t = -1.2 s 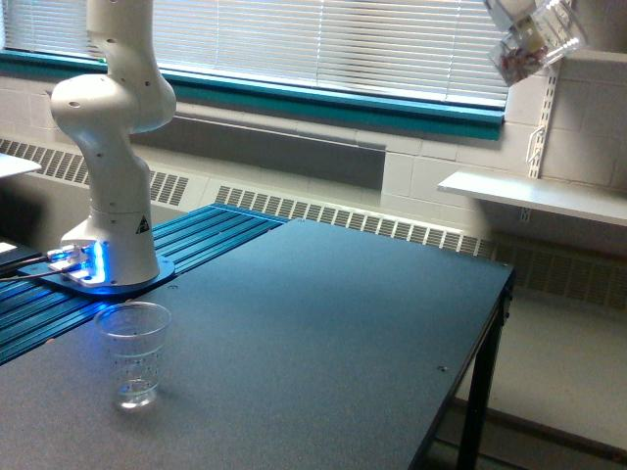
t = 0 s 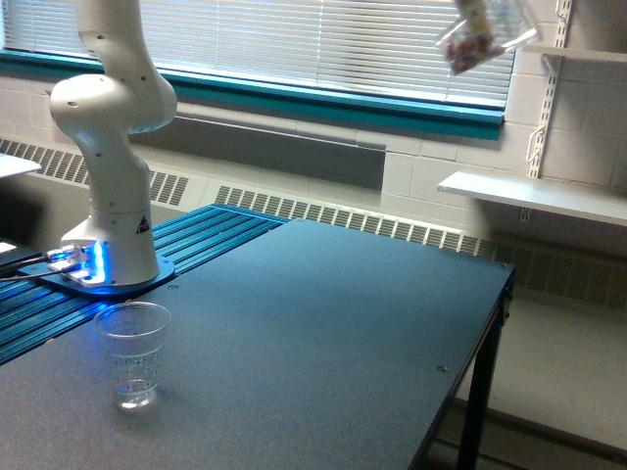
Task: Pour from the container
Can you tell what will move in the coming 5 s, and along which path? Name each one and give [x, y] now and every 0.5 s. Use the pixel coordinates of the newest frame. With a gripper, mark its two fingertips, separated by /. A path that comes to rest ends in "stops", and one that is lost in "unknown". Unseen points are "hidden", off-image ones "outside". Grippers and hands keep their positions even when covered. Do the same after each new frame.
clear plastic container: [488, 35] [425, 58] [361, 83] [305, 107] [249, 130] [196, 155] [158, 191] [141, 215] [123, 230] [108, 240] [106, 245]
red and white wrapped candies: [469, 52] [404, 77] [337, 102] [281, 124] [226, 142] [174, 163] [140, 199] [128, 221] [111, 233] [96, 240] [96, 246]
gripper: [482, 38]/[483, 40] [411, 53]/[413, 54] [349, 96]/[352, 96] [295, 120]/[298, 120] [241, 139]/[245, 140] [184, 160]/[188, 160] [148, 195]/[153, 195] [131, 216]/[136, 216] [115, 228]/[120, 228] [92, 235]/[98, 236] [95, 240]/[100, 241]

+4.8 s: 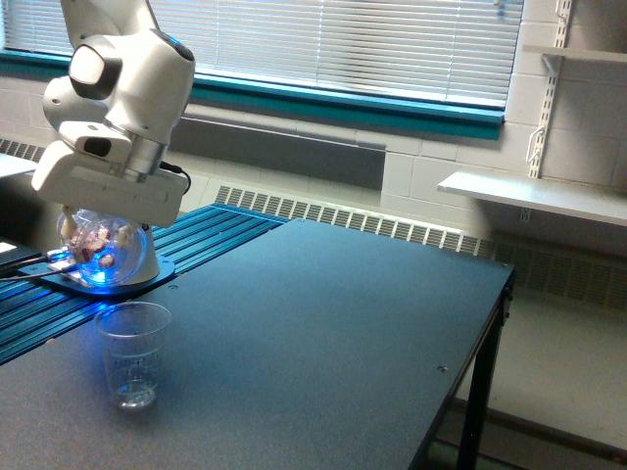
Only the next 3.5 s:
clear plastic container: [103, 245] [110, 246] [112, 245] [113, 244] [114, 244] [112, 246] [118, 252] [127, 254]
red and white wrapped candies: [92, 244] [101, 249] [108, 279] [116, 310] [120, 329] [120, 331] [130, 368] [136, 387]
gripper: [91, 240]/[96, 241] [97, 239]/[103, 240] [99, 233]/[104, 234] [101, 232]/[107, 233] [103, 233]/[109, 234] [100, 233]/[106, 234] [105, 240]/[110, 242] [115, 241]/[121, 242]

